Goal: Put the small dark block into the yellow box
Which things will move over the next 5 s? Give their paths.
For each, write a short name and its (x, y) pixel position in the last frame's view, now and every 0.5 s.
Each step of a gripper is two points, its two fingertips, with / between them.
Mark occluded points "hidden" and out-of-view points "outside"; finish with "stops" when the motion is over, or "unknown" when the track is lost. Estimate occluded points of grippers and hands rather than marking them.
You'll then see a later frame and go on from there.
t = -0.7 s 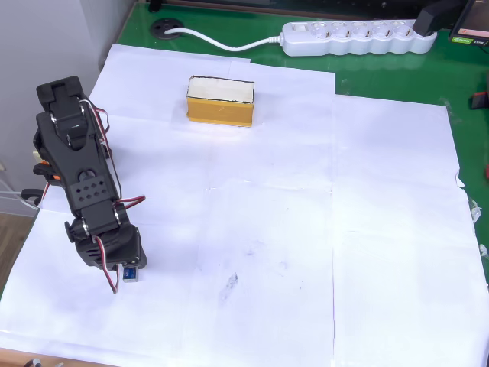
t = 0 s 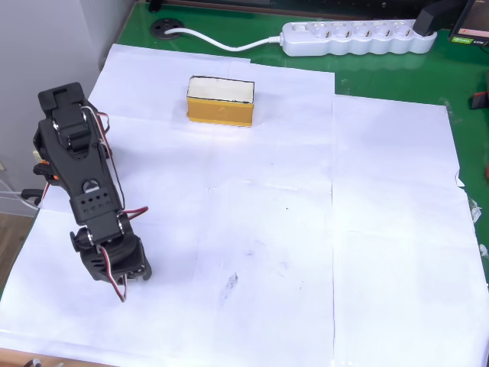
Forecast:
small dark blue block: (131, 274) (131, 274) (131, 274) (132, 274) (135, 269) (141, 258) (210, 162) (236, 91) hidden hidden hidden
black robot gripper: (121, 278)/(147, 278) (119, 274)/(144, 271) (119, 273)/(143, 269) (123, 277)/(144, 274) (128, 272)/(145, 268) (134, 261)/(151, 257) (206, 171)/(214, 159) (234, 100)/(238, 88) (236, 84)/(238, 76) (234, 81)/(234, 76) (215, 85)/(216, 77)

